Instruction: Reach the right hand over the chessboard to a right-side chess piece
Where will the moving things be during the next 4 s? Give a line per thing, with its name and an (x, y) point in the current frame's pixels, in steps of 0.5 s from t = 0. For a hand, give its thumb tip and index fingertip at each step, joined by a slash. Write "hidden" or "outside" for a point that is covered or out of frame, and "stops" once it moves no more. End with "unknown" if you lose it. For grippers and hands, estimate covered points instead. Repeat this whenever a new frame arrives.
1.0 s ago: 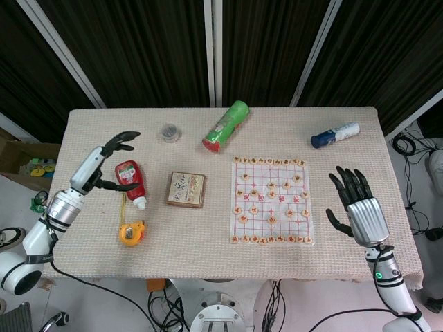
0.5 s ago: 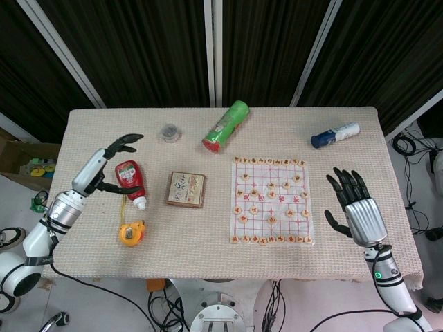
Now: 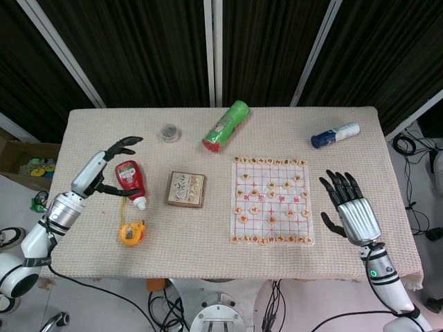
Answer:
left robot hand: (140, 190)/(143, 139) (141, 195)/(144, 145) (143, 197)/(147, 149) (141, 198)/(145, 150) (139, 197)/(143, 149) (137, 197)/(141, 150) (135, 197)/(140, 151) (132, 198)/(136, 151) (127, 199)/(132, 151)
right robot hand: (323, 213)/(320, 178) (314, 221)/(307, 198) (300, 222)/(295, 204) (292, 219)/(288, 204) (290, 218)/(288, 207) (289, 213)/(288, 203) (289, 209)/(286, 195) (296, 207)/(291, 183) (306, 205)/(302, 174)

